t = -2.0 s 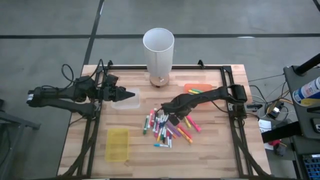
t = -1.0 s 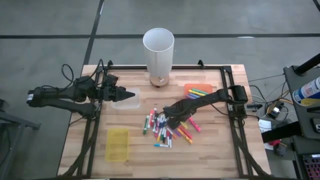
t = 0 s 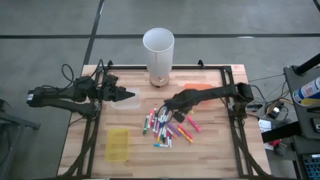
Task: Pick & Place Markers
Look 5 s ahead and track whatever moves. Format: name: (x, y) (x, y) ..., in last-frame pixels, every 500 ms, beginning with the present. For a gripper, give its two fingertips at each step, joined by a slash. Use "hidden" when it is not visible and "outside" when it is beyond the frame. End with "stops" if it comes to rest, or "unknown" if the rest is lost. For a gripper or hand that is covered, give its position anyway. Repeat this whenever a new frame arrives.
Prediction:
yellow marker: (187, 108) (196, 97) (201, 92) hidden hidden hidden hidden (197, 89) stops
pink marker: (194, 123) (194, 123) (194, 123) (194, 123) (194, 123) (194, 123) (194, 123) (194, 123) (194, 123) (188, 113) (192, 98)
robot's right gripper: (185, 108)/(186, 107) (196, 91)/(197, 90) (199, 93)/(200, 91) (197, 92)/(199, 90) (185, 97)/(188, 94) (178, 115)/(179, 113) (189, 126)/(191, 123) (190, 123)/(193, 120) (191, 124)/(193, 122) (181, 120)/(181, 119) (190, 91)/(190, 89)

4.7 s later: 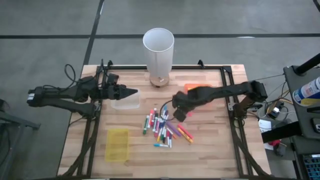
pink marker: (186, 109) (196, 91) (200, 89) (200, 92) (199, 94) hidden hidden hidden (199, 96) stops
robot's left gripper: (138, 91)/(138, 91) (138, 91)/(138, 91) (138, 91)/(138, 91) (138, 90)/(138, 90) (138, 91)/(138, 91) (139, 89)/(139, 89) (146, 88)/(146, 88) (147, 87)/(147, 87) (146, 91)/(146, 91) stops
robot's right gripper: (182, 109)/(182, 107) (191, 86)/(192, 85) (196, 87)/(197, 86) (198, 92)/(199, 90) (188, 97)/(191, 95) (180, 112)/(182, 109) (181, 120)/(183, 117) (183, 123)/(185, 121) (181, 126)/(186, 123) (182, 129)/(186, 125) (183, 135)/(187, 130)

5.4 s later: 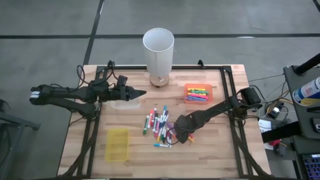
red-pink marker: (186, 132) (186, 132) (186, 131) (187, 129) (189, 122) (196, 103) (200, 90) (200, 90) (200, 90) (200, 90) hidden
robot's right gripper: (183, 135)/(187, 130) (183, 134)/(187, 129) (185, 133)/(187, 130) (187, 133)/(188, 131) (186, 127)/(186, 127) (195, 103)/(196, 102) (199, 90)/(200, 90) (198, 92)/(200, 91) (198, 95)/(200, 93) (198, 95)/(200, 93) (195, 97)/(198, 94)

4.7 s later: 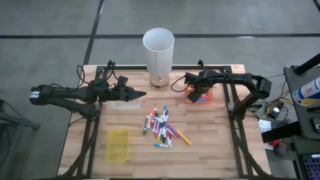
orange marker: (183, 138) (183, 138) (183, 138) (183, 138) (183, 138) (183, 138) (187, 132) (195, 109) (199, 94) stops
robot's right gripper: (198, 95)/(201, 92) (192, 99)/(195, 97) (184, 109)/(186, 107) (182, 130)/(185, 127) (181, 142)/(186, 137) (183, 143)/(186, 139) (187, 139)/(188, 138) (194, 110)/(194, 109) (201, 94)/(202, 93) stops

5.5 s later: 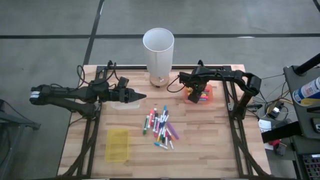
robot's left gripper: (146, 96)/(146, 96) (146, 97)/(146, 97) (146, 97)/(146, 97) (146, 97)/(146, 97) (145, 101)/(145, 101) (144, 105)/(144, 105) stops
robot's right gripper: (198, 94)/(200, 91) (195, 95)/(198, 91) (180, 99)/(184, 96) (167, 108)/(171, 105) (165, 114)/(169, 111) (170, 125)/(174, 123) (174, 132)/(178, 130) (172, 135)/(176, 133) (170, 127)/(174, 124) (171, 132)/(174, 129) (168, 136)/(171, 134)

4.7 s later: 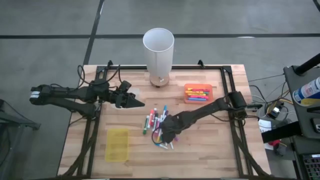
purple marker: (172, 132) (172, 132) (178, 122) (183, 111) (189, 102) (196, 97) (203, 92) (202, 90) stops
robot's right gripper: (170, 134)/(173, 132) (170, 136)/(171, 135) (175, 134)/(176, 133) (176, 120)/(177, 119) (189, 102)/(190, 101) (199, 94)/(199, 93) (204, 93)/(204, 91) (201, 92)/(203, 89) (198, 90)/(201, 87) (187, 101)/(187, 101) (170, 113)/(170, 113)

